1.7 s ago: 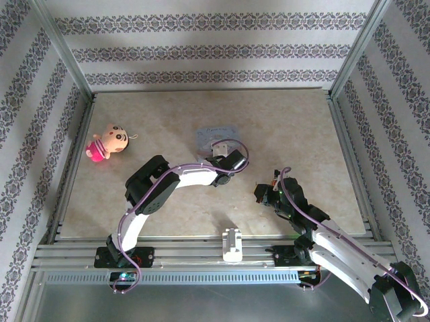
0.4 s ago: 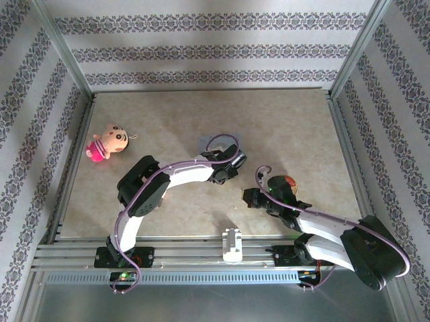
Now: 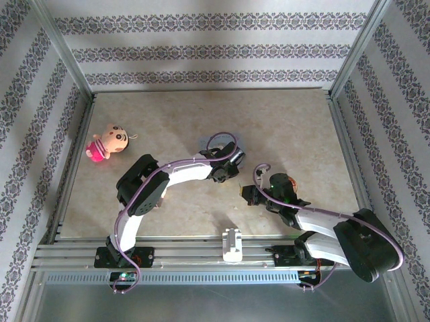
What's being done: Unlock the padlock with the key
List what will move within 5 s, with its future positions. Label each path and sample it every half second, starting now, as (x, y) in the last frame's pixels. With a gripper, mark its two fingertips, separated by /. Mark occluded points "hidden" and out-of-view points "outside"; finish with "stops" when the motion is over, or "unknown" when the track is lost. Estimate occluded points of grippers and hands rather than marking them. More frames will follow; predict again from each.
small metal key: (240, 186) (235, 185) (233, 185) (233, 183) (233, 182) (230, 179) (227, 176) (225, 173) (230, 175) (237, 174) (242, 168)
robot's left gripper: (225, 174)/(231, 172) (226, 174)/(232, 172) (226, 174)/(232, 172) (227, 174)/(232, 172) (227, 175)/(233, 172) (226, 174)/(232, 172) (223, 173)/(228, 170) (216, 173)/(221, 170) (220, 174)/(225, 170) (221, 176)/(231, 169) (213, 171)/(229, 156)
robot's right gripper: (241, 189)/(241, 189) (235, 187)/(235, 187) (233, 185)/(233, 185) (233, 184)/(233, 184) (233, 184)/(234, 184) (233, 183)/(233, 183) (231, 179)/(231, 179) (225, 172)/(225, 172) (233, 175)/(233, 175) (242, 173)/(242, 173) (246, 167)/(246, 167)

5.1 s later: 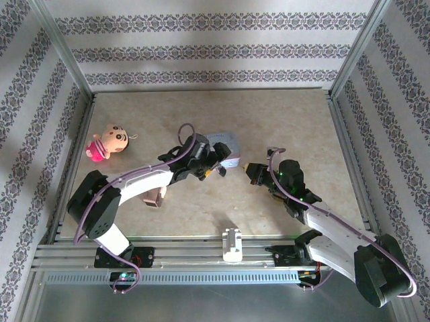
small metal key: (243, 167) (240, 150) (240, 144) (240, 142) (239, 141) (239, 140) (235, 138) (228, 140) (225, 147) stops
robot's left gripper: (212, 169)/(228, 154) (216, 152)/(227, 144) (231, 140)/(235, 136) (237, 137)/(238, 135) (238, 136)/(239, 135) (238, 137)/(239, 136) (233, 134)/(234, 133) (228, 134)/(228, 135) (224, 145)/(224, 145) (225, 142)/(225, 142) (226, 141)/(226, 141)
robot's right gripper: (246, 165)/(246, 165) (244, 149)/(244, 149) (244, 142)/(244, 142) (244, 140)/(244, 140) (243, 139)/(244, 139) (242, 138)/(242, 138) (246, 138)/(248, 139) (237, 148)/(238, 146) (225, 150)/(226, 147) (222, 152)/(223, 150) (222, 152)/(223, 150)

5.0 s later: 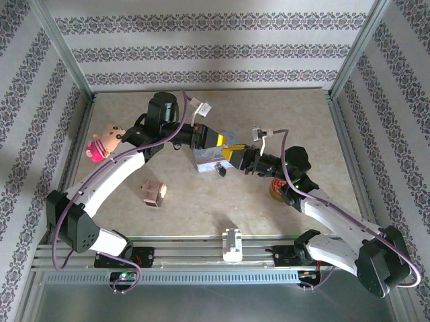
small metal key: (224, 146) (225, 147) (234, 146) (247, 157) (255, 164) (259, 164) (261, 164) stops
robot's left gripper: (226, 141)/(226, 141) (226, 140)/(226, 140) (212, 129)/(223, 129) (205, 156)/(224, 156) (207, 175)/(224, 175) (211, 167)/(228, 167) (205, 170)/(220, 170) (209, 171)/(224, 171) (209, 168)/(220, 168) (210, 167)/(220, 167) (212, 166)/(220, 166)
robot's right gripper: (222, 152)/(223, 150) (226, 151)/(226, 151) (233, 148)/(233, 148) (249, 163)/(249, 163) (256, 171)/(256, 171) (258, 170)/(259, 170) (260, 170)/(260, 170) stops

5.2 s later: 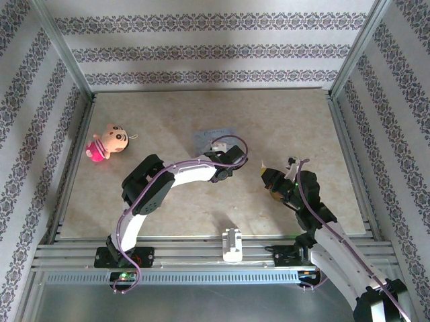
small metal key: (263, 164) (257, 172) (246, 178) (238, 178) (233, 175) stops
robot's left gripper: (213, 166)/(220, 166) (215, 167)/(221, 167) (218, 169)/(224, 167) (220, 167)/(226, 165) (221, 167)/(226, 164) stops
robot's right gripper: (262, 170)/(262, 170) (259, 176)/(259, 176) (246, 187)/(246, 187) (239, 180)/(239, 180) (232, 180)/(232, 180) stops

